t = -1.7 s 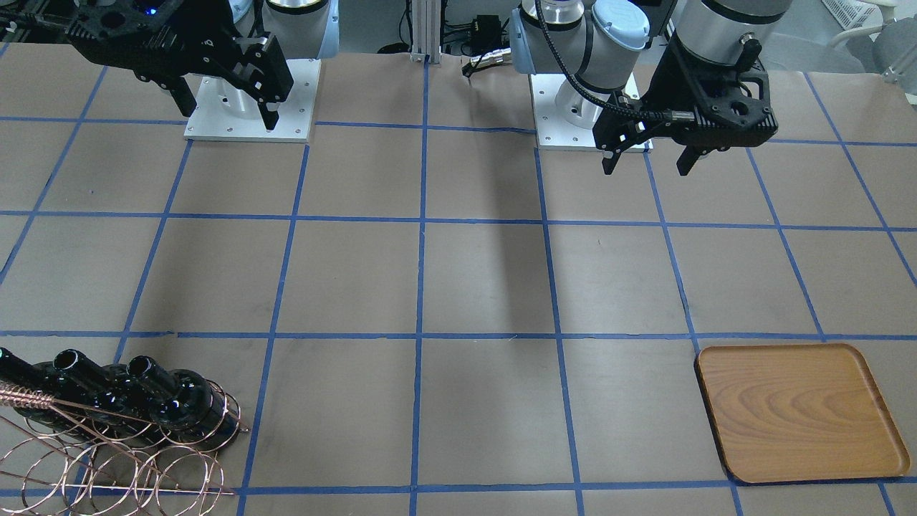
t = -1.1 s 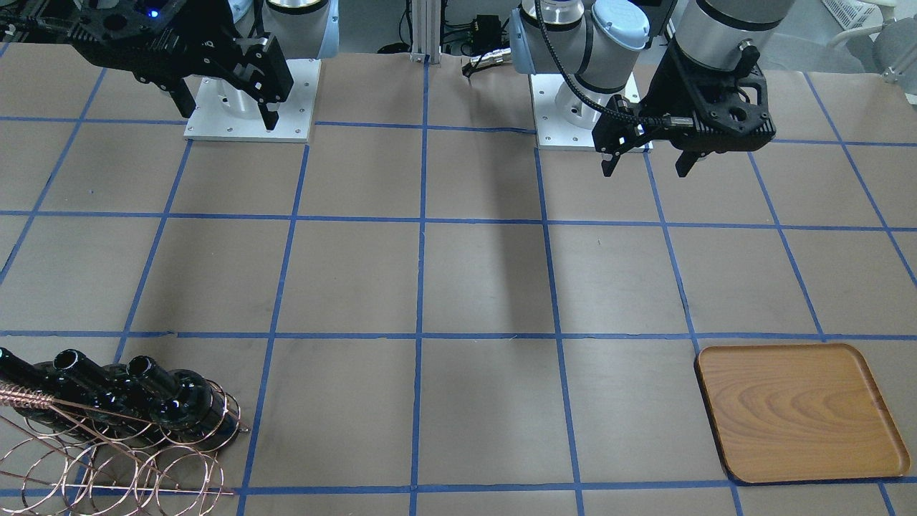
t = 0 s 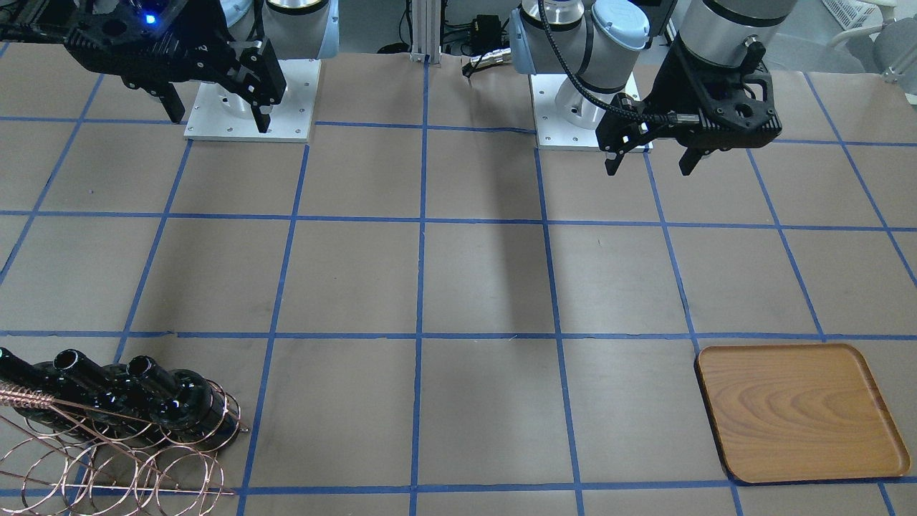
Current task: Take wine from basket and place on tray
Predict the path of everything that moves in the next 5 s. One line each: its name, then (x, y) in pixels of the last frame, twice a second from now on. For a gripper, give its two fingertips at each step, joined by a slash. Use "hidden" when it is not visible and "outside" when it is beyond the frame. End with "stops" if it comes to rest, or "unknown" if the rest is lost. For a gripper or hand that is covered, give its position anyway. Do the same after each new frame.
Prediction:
dark wine bottle: (115, 394) (115, 394) (115, 394) (115, 394) (115, 394) (115, 394) (115, 394) (149, 349) (192, 294) (234, 239) (329, 242)
robot's left gripper: (680, 171)/(611, 171) (680, 171)/(612, 171) (680, 171)/(612, 171) (679, 172)/(611, 172) (679, 172)/(611, 172) (678, 173)/(610, 172) (679, 172)/(610, 172) (680, 173)/(612, 173) (681, 174)/(613, 173) (696, 179)/(628, 181) (754, 187)/(690, 196)
robot's right gripper: (259, 127)/(179, 117) (208, 174)/(123, 166) (105, 262)/(13, 259) (99, 333)/(12, 334) (116, 360)/(41, 361) (108, 365)/(50, 366) (87, 364)/(58, 365) (47, 325)/(14, 325) (48, 202)/(13, 200) (218, 184)/(191, 180) (382, 206)/(358, 201)

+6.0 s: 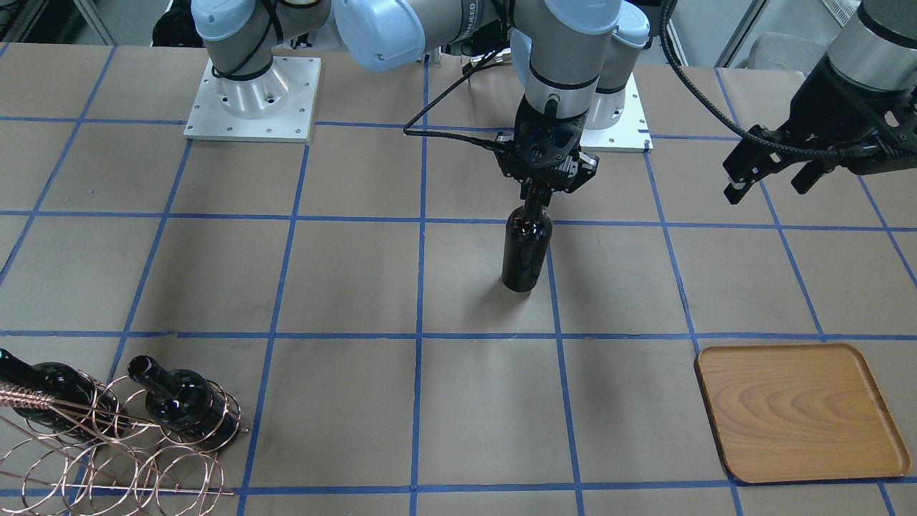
dark wine bottle: (526, 247) (534, 245) (540, 244) (541, 245) (542, 245) (542, 245) (542, 245) (542, 245) (542, 246) (547, 249) (552, 253)
robot's left gripper: (795, 191)/(732, 200) (794, 191)/(732, 200) (793, 191)/(731, 201) (788, 193)/(727, 202) (750, 194)/(687, 198) (676, 189)/(611, 185) (610, 192)/(548, 186) (593, 199)/(535, 194) (584, 203)/(532, 198) (568, 204)/(546, 202) (575, 205)/(554, 204)
robot's right gripper: (540, 204)/(520, 198) (555, 201)/(535, 195) (559, 202)/(534, 193) (578, 186)/(520, 170) (507, 155)/(441, 140) (343, 139)/(268, 128) (276, 129)/(200, 120) (273, 133)/(195, 124) (262, 143)/(179, 136) (253, 164)/(167, 156) (251, 164)/(164, 156)

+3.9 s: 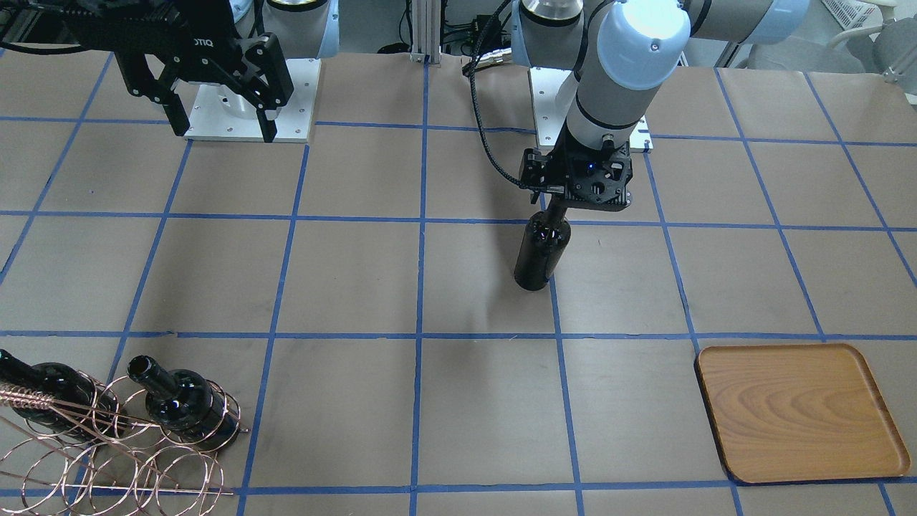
dark wine bottle: (542, 245) (547, 249) (552, 253) (619, 280) (708, 314) (783, 345) (814, 361) (845, 377) (842, 391) stops
robot's left gripper: (585, 203)/(533, 198) (569, 204)/(544, 202) (572, 205)/(552, 203) (614, 224)/(592, 222) (745, 267)/(722, 266) (856, 299)/(833, 297) (907, 324)/(883, 322) (912, 341)/(890, 340) (906, 355)/(884, 354) outside/(874, 340) (898, 284)/(827, 282)
robot's right gripper: (265, 140)/(183, 132) (253, 163)/(167, 155) (251, 164)/(164, 156) (253, 164)/(167, 156) (255, 160)/(169, 152) stops

